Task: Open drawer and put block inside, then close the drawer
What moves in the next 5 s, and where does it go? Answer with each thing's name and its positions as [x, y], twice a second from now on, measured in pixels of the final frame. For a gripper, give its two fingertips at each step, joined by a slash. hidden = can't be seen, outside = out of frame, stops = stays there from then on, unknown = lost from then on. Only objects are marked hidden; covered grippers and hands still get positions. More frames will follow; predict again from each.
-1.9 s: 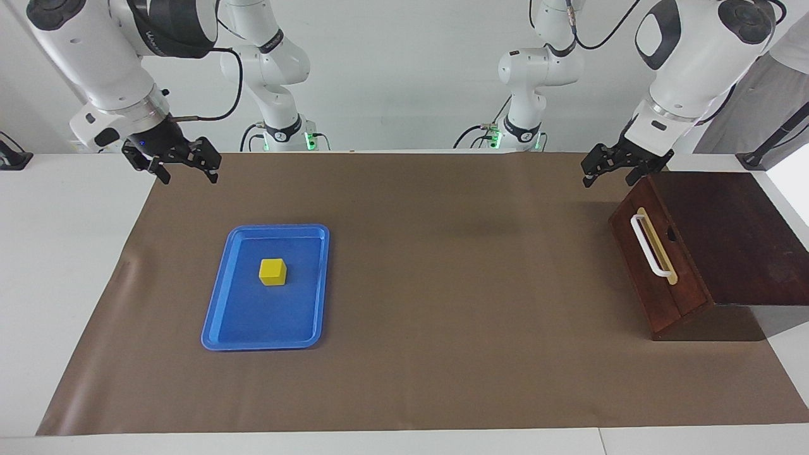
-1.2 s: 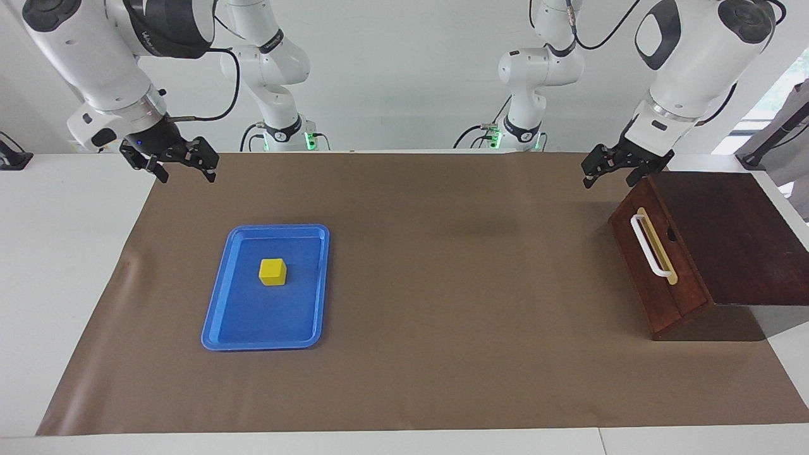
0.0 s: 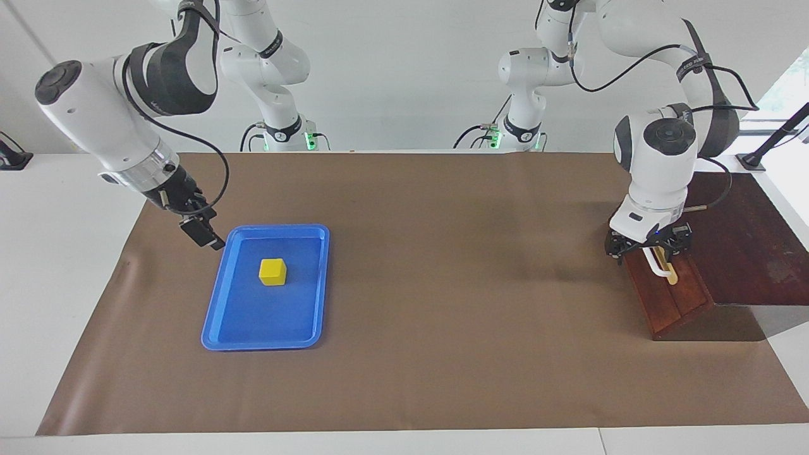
wooden drawer with white handle: [707, 249] [707, 249] [705, 249] [677, 250] [655, 251] [636, 251] [628, 253] stops
robot's left gripper: [622, 262]/[667, 259] [624, 262]/[667, 259] [611, 263]/[652, 261] [583, 271]/[623, 266] [546, 274]/[584, 267] [526, 272]/[563, 264] [537, 275]/[574, 264] [549, 276]/[585, 263] [552, 273]/[588, 259] [554, 266]/[590, 251] [543, 257]/[573, 237]
robot's right gripper: [212, 218]/[221, 246] [237, 228]/[232, 261] [249, 234]/[243, 267] [255, 249]/[249, 282] [257, 253]/[251, 286] [269, 258]/[262, 290] [273, 257]/[268, 288] [275, 258]/[269, 288] [276, 264]/[273, 284] [277, 265]/[274, 283] [284, 263]/[280, 282]

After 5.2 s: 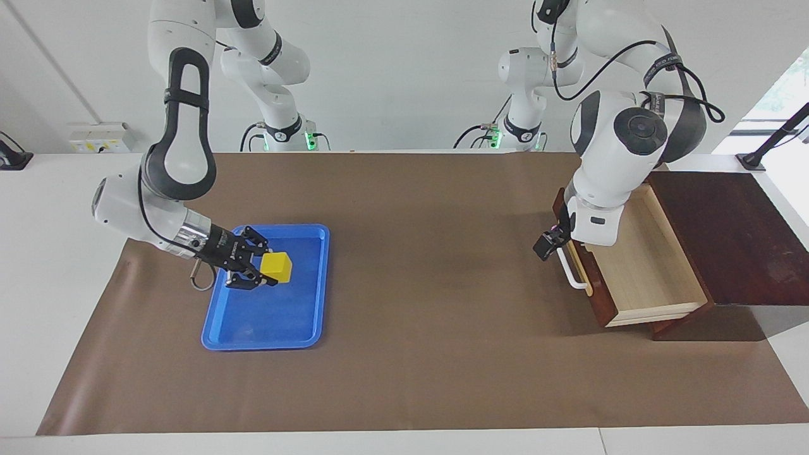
yellow block: [276, 267] [382, 253] [438, 244] [449, 245] [448, 246] [447, 246] [445, 246] [444, 246] [444, 246] [485, 250] [550, 256]
robot's left gripper: [535, 257]/[561, 233] [514, 257]/[518, 223] [471, 252]/[467, 219] [461, 250]/[456, 217] [464, 257]/[455, 225] [463, 264]/[454, 232] [454, 259]/[448, 235] [453, 258]/[449, 239] [451, 258]/[447, 239] [481, 262]/[475, 242] [564, 268]/[556, 246]
robot's right gripper: [311, 258]/[309, 279] [383, 248]/[383, 268] [436, 240]/[437, 260] [446, 242]/[448, 262] [445, 242]/[447, 263] [443, 243]/[445, 264] [443, 242]/[445, 262] [442, 242]/[445, 262] [430, 240]/[431, 274] [373, 240]/[370, 279] [284, 211]/[296, 242]

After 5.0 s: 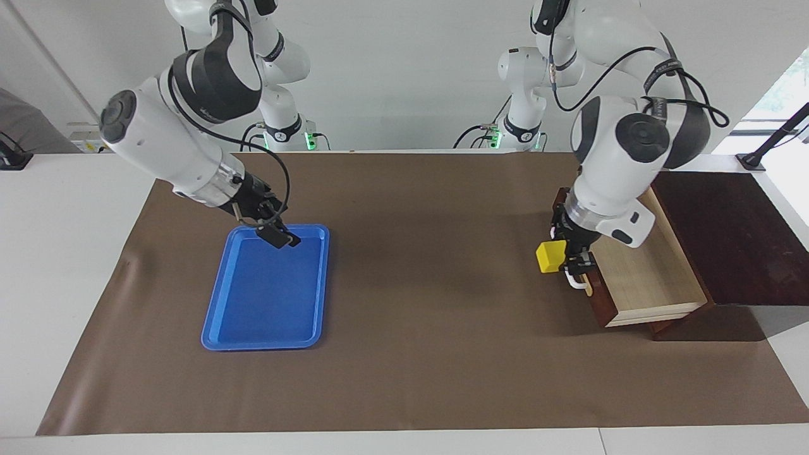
yellow block: [551, 257] [600, 254] [641, 253] [641, 257] [634, 254] [633, 257] [633, 257] [634, 257] [651, 255] [667, 254] hidden
wooden drawer with white handle: [629, 257] [629, 257] [629, 257] [629, 257] [629, 257] [629, 257] [629, 257] [631, 256] [646, 254] [679, 252] [701, 250]
robot's left gripper: [565, 268]/[558, 246] [614, 267]/[606, 244] [654, 265]/[645, 243] [653, 269]/[643, 249] [647, 267]/[636, 244] [643, 270]/[625, 235] [567, 264]/[558, 229] [579, 268]/[569, 234] [602, 268]/[590, 234] [663, 264]/[648, 230] [680, 262]/[668, 229]
robot's right gripper: [282, 210]/[295, 241] [190, 166]/[227, 177] [174, 172]/[216, 174] stops

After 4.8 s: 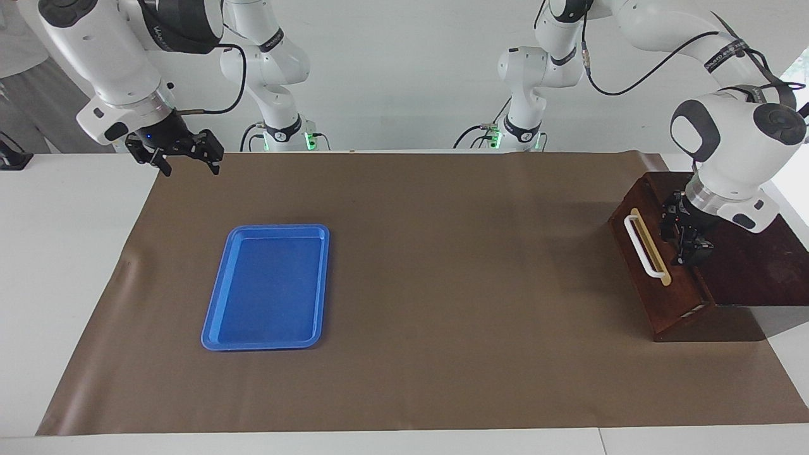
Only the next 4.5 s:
robot's left gripper: [677, 262]/[664, 229] [680, 262]/[668, 228] [680, 262]/[666, 228] [667, 268]/[649, 235] [674, 271]/[655, 239] [679, 270]/[661, 237] [670, 242]/[671, 209] [615, 203]/[645, 185] [600, 180]/[637, 169] [595, 168]/[634, 161]

